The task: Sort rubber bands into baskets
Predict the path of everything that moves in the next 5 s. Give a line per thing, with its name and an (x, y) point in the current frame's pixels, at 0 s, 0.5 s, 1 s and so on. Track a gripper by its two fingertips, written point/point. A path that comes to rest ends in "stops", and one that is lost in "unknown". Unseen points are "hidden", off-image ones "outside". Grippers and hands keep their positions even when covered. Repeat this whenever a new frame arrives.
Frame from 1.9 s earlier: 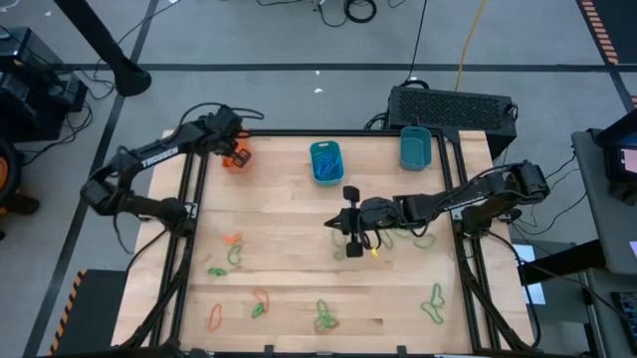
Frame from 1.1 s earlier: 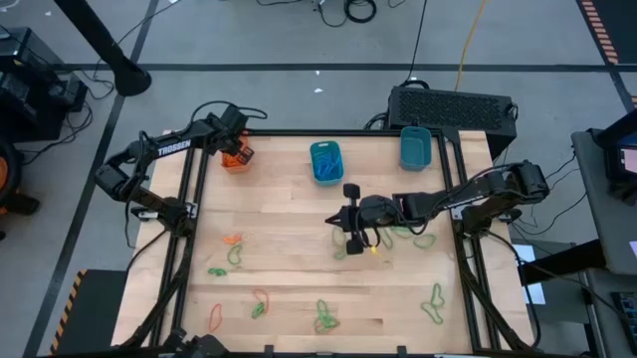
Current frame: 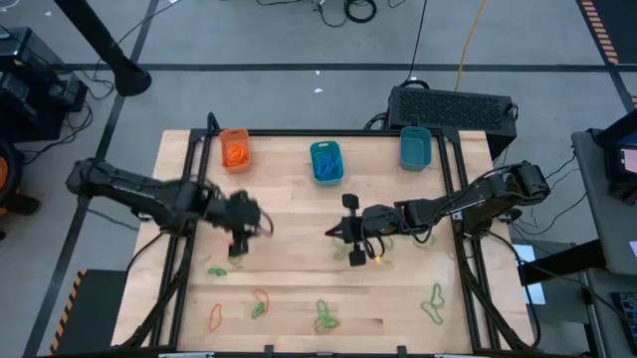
twisted green rubber band: (258, 310) (258, 310) (258, 310) (258, 310) hidden (273, 299) stops
robot's left gripper: (259, 224)/(259, 232) (261, 281)/(259, 290) (256, 293)/(253, 302) (258, 295)/(255, 303) (258, 294)/(258, 294) (258, 288)/(257, 289) (258, 267)/(258, 267) (268, 207)/(268, 207) (240, 154)/(240, 154) (233, 147)/(233, 147) (237, 148)/(237, 148)
robot's right gripper: (326, 233)/(326, 233) (328, 265)/(328, 265) (327, 278)/(327, 278) (327, 279)/(327, 279) (327, 279)/(327, 279) (328, 280)/(328, 280) (326, 277)/(326, 277) (317, 243)/(317, 243) (315, 218)/(315, 218) (316, 203)/(316, 203) (315, 190)/(315, 190)

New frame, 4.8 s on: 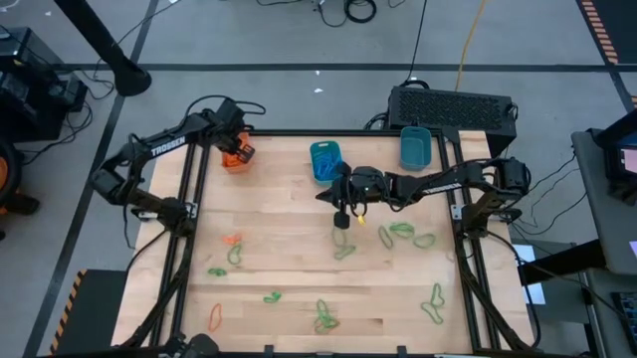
robot's left gripper: (236, 147)/(236, 147) (235, 147)/(238, 149) (232, 146)/(238, 150) (242, 177)/(246, 183) (230, 218)/(233, 225) (236, 232)/(238, 239) (237, 237)/(239, 244) (240, 236)/(240, 236) (252, 217)/(252, 217) (241, 170)/(241, 170) (235, 147)/(235, 147)
robot's right gripper: (316, 198)/(316, 198) (316, 188)/(316, 188) (317, 190)/(317, 190) (312, 201)/(312, 201) (311, 205)/(311, 205) (312, 205)/(312, 205) (312, 205)/(312, 205) (312, 205)/(312, 205) (310, 204)/(310, 204) (307, 186)/(307, 186) (315, 176)/(315, 176)

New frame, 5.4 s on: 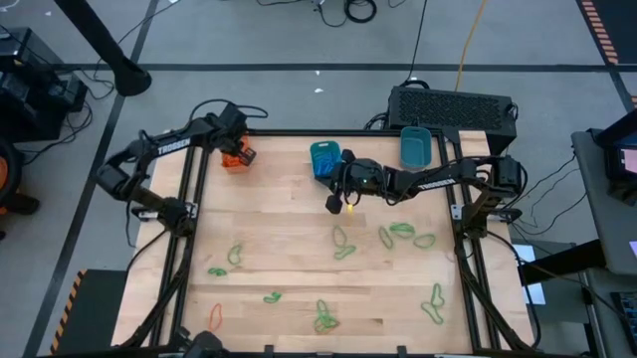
robot's left gripper: (238, 148)/(238, 148) (235, 148)/(237, 150) (229, 144)/(235, 148) (245, 175)/(248, 180) (247, 228)/(249, 235) (237, 283)/(236, 292) (216, 307)/(218, 315) (211, 312)/(215, 320) (210, 312)/(214, 319) (211, 310)/(211, 311) (217, 295)/(217, 296)
robot's right gripper: (316, 178)/(316, 178) (316, 175)/(316, 175) (315, 177)/(315, 177) (311, 194)/(311, 194) (307, 220)/(307, 220) (309, 246)/(309, 246) (312, 261)/(312, 261) stops

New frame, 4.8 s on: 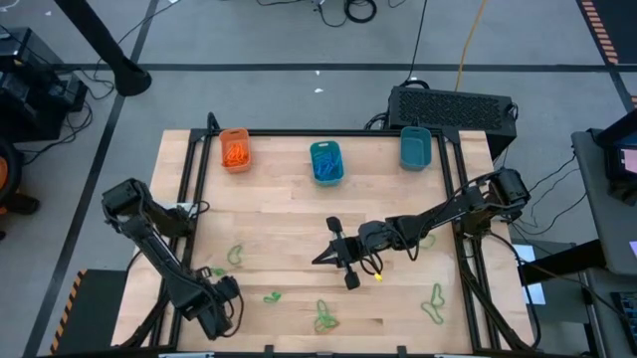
robot's left gripper: (216, 305)/(216, 305) (230, 272)/(230, 272) (254, 213)/(254, 213) (237, 154)/(237, 154) (232, 143)/(232, 144) (232, 141)/(234, 144) (240, 141)/(245, 146) (282, 156)/(286, 163) (304, 225)/(302, 234) (310, 288)/(306, 297) (316, 306)/(312, 315)
robot's right gripper: (312, 262)/(312, 262) (312, 261)/(312, 261) (307, 223)/(307, 223) (307, 204)/(307, 204) (310, 190)/(310, 190) (312, 190)/(312, 190) (325, 197)/(325, 197) (351, 222)/(351, 222) (352, 268)/(352, 268) (342, 325)/(342, 325) (337, 334)/(336, 330)

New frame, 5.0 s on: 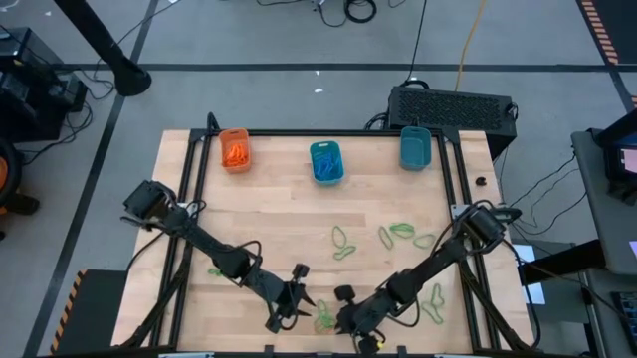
orange rubber band: (324, 325) (324, 325) (325, 325) (323, 319) (320, 311) (317, 306) (315, 302) (313, 297) hidden (250, 158) (247, 157)
robot's left gripper: (316, 307)/(311, 316) (319, 300)/(315, 309) (317, 300)/(313, 309) (317, 300)/(313, 309) (315, 305)/(310, 314) (316, 302)/(312, 311) (313, 306)/(313, 307) (313, 306)/(313, 306) (292, 256)/(292, 256) (261, 179)/(261, 179) (235, 150)/(235, 150)
robot's right gripper: (337, 333)/(336, 330) (338, 333)/(335, 326) (339, 328)/(338, 324) (333, 320)/(333, 320) (327, 313)/(327, 313) (325, 309)/(325, 309) (324, 306)/(324, 306) (326, 308)/(322, 296) (326, 292)/(322, 276) (321, 264)/(317, 250) (327, 235)/(325, 220)

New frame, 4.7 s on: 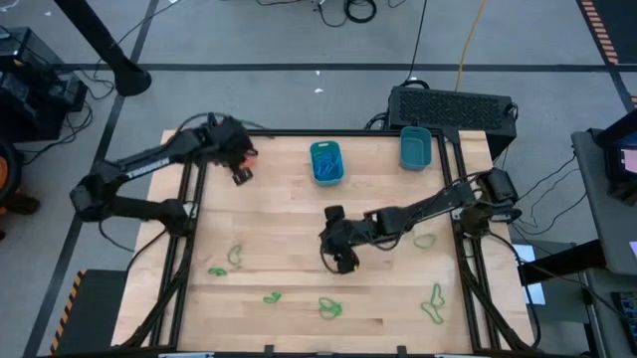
orange rubber band: (250, 158) (245, 156) (241, 155) (236, 153) hidden (236, 153) stops
robot's left gripper: (245, 159)/(245, 159) (232, 152)/(232, 152) (234, 151)/(236, 153) (229, 146)/(234, 151) (246, 143)/(251, 149) (298, 172)/(300, 180) (305, 186)/(306, 194) (305, 190)/(306, 199) (305, 190)/(306, 199) (305, 191)/(306, 200) (322, 203)/(321, 211)
robot's right gripper: (322, 252)/(319, 238) (334, 220)/(334, 206) (338, 215)/(338, 200) (339, 218)/(339, 204) (347, 222)/(347, 208) (380, 232)/(383, 220) (407, 236)/(416, 227) (409, 244)/(419, 236) (411, 247)/(420, 240) (414, 244)/(415, 244) (394, 243)/(394, 243)

